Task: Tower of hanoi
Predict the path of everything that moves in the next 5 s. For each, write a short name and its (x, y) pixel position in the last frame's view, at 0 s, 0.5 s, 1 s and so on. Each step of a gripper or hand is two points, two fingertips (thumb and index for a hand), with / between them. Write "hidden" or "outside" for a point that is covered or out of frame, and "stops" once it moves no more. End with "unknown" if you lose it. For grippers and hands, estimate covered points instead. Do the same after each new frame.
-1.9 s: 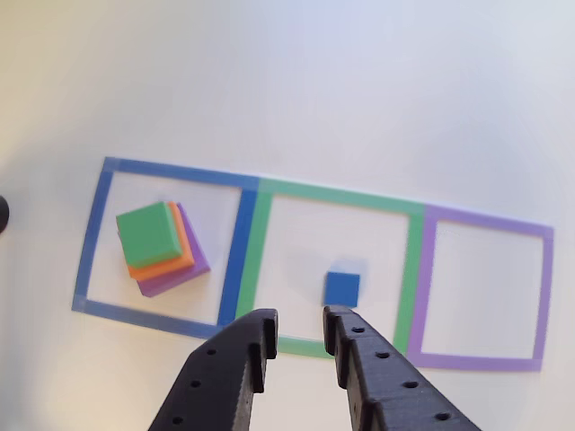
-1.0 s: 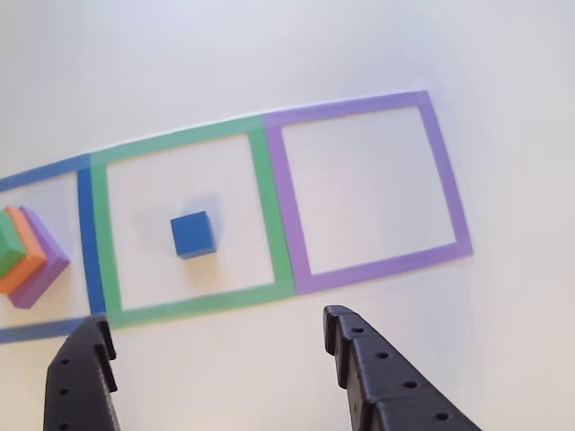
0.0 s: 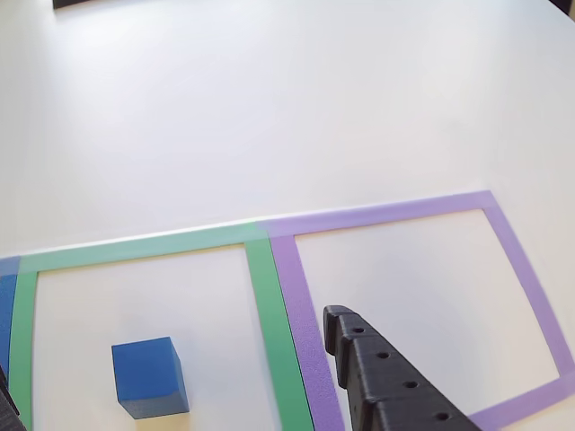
small blue cube: (150, 378) (156, 399) (191, 368) (225, 337) (245, 335) (263, 339) (280, 344) stops
green block: hidden hidden hidden hidden hidden hidden hidden hidden (32, 298) (88, 307) (181, 322)
orange block: hidden hidden hidden hidden hidden hidden hidden hidden (55, 309) (106, 320) (190, 339)
large purple block: hidden hidden hidden hidden hidden hidden hidden (3, 323) (47, 322) (123, 334) (200, 356)
black robot gripper: (0, 350)/(332, 310) (0, 350)/(332, 310) (8, 343)/(332, 310) (16, 336)/(332, 310) (72, 328)/(332, 310) (140, 320)/(333, 310) (208, 311)/(333, 310) (225, 310)/(334, 310) stops

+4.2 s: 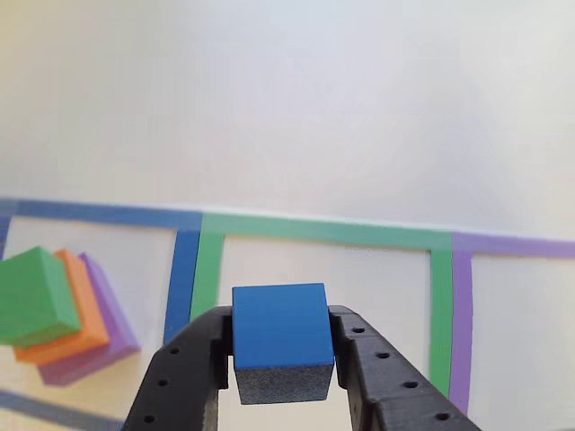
green block: (32, 298) (125, 313) (218, 328) (294, 353) (299, 407) (281, 401) (265, 393) (266, 389) (263, 379) (260, 368) (258, 362)
orange block: (55, 309) (140, 327) (224, 346) (293, 373) (294, 419) (277, 416) (263, 418) (263, 413) (262, 403) (260, 392) (259, 386)
large purple block: (76, 321) (153, 343) (230, 364) (292, 391) (290, 428) (275, 427) (263, 427) (264, 424) (262, 419) (261, 414) (261, 410)
black robot gripper: (226, 310)/(334, 310) (226, 310)/(334, 310) (226, 310)/(334, 310) (226, 310)/(334, 310) (226, 310)/(334, 310) (226, 310)/(334, 310) (226, 310)/(334, 310) (207, 311)/(334, 310) (160, 314)/(334, 310) (113, 318)/(334, 310) (67, 323)/(332, 310)

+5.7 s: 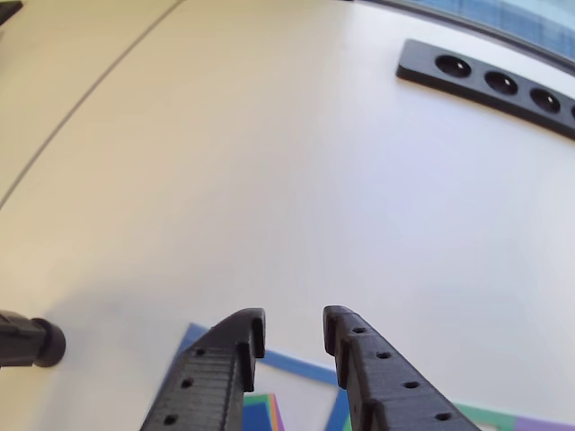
small blue cube: (252, 422) (169, 225) (108, 196) (2, 239) (29, 365) (102, 418) (158, 416) (140, 419) (94, 427) stops
green block: (250, 418) (168, 229) (113, 200) (6, 241) (56, 362) (134, 410) (188, 404) (170, 405) (125, 413) stops
orange block: (249, 424) (173, 238) (124, 210) (18, 251) (84, 361) hidden (249, 401) (213, 398) (153, 392) stops
large purple block: (251, 428) (181, 246) (135, 220) (39, 258) (115, 362) (215, 408) (280, 395) (256, 383) (192, 381) stops
black robot gripper: (257, 312)/(332, 310) (276, 313)/(332, 310) (276, 313)/(332, 310) (276, 313)/(332, 310) (278, 313)/(332, 310) (280, 313)/(332, 310) (280, 313)/(332, 310) (273, 313)/(332, 310) (261, 312)/(332, 310) (270, 312)/(332, 310) (278, 313)/(332, 310)

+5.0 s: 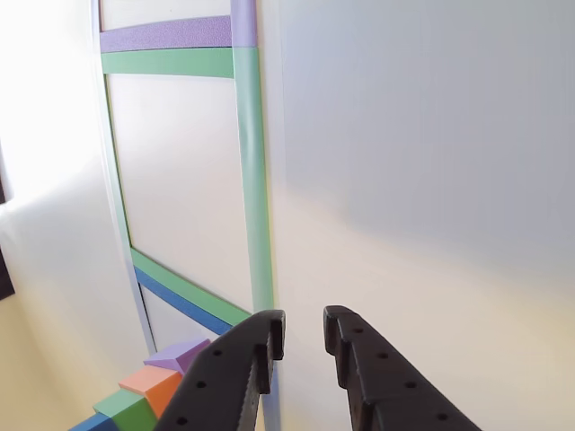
large purple block: (192, 381) (192, 381) (192, 381) (192, 381) (192, 381) (192, 381) (192, 381) (192, 381) (191, 377) (188, 367) (187, 365)
human hand with bracelet: outside outside outside outside outside outside outside outside (114, 378)/(27, 384) (156, 377)/(64, 417) (145, 394)/(61, 429)

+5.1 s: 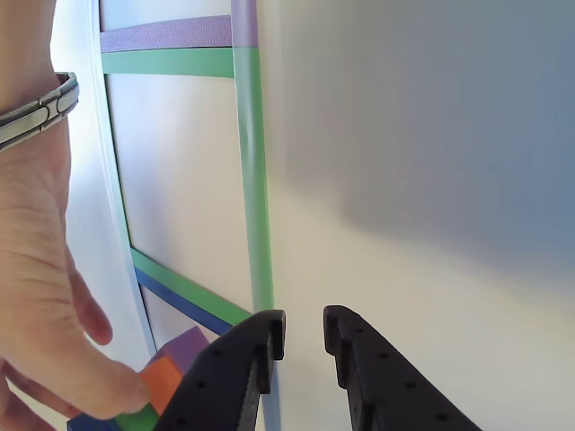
small blue cube: (92, 425) hidden (104, 427) (83, 427) (61, 427) hidden hidden hidden hidden hidden hidden
green block: (130, 411) (129, 415) (129, 415) (113, 416) (96, 417) hidden hidden hidden hidden hidden hidden
orange block: (157, 387) (157, 387) (157, 387) (143, 394) (129, 400) (13, 159) hidden hidden hidden hidden hidden
large purple block: (187, 365) (187, 365) (187, 365) (175, 375) (162, 386) (65, 154) hidden hidden hidden hidden hidden
human hand with bracelet: (140, 398)/(58, 429) (110, 426)/(36, 429) (97, 429)/(36, 429) (135, 406)/(68, 407) (174, 380)/(100, 384) (72, 117)/(22, 97) outside outside outside outside outside

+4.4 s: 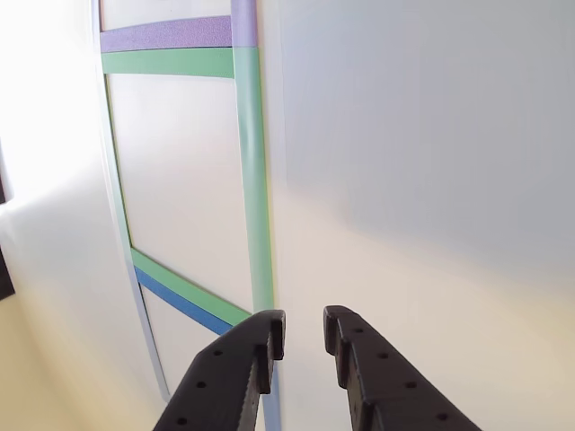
green block: hidden hidden hidden hidden hidden hidden hidden hidden hidden (419, 4) (377, 218)
orange block: hidden hidden hidden hidden hidden hidden hidden hidden hidden (435, 13) (379, 227)
large purple block: hidden hidden hidden hidden hidden hidden hidden hidden hidden (456, 25) (386, 237)

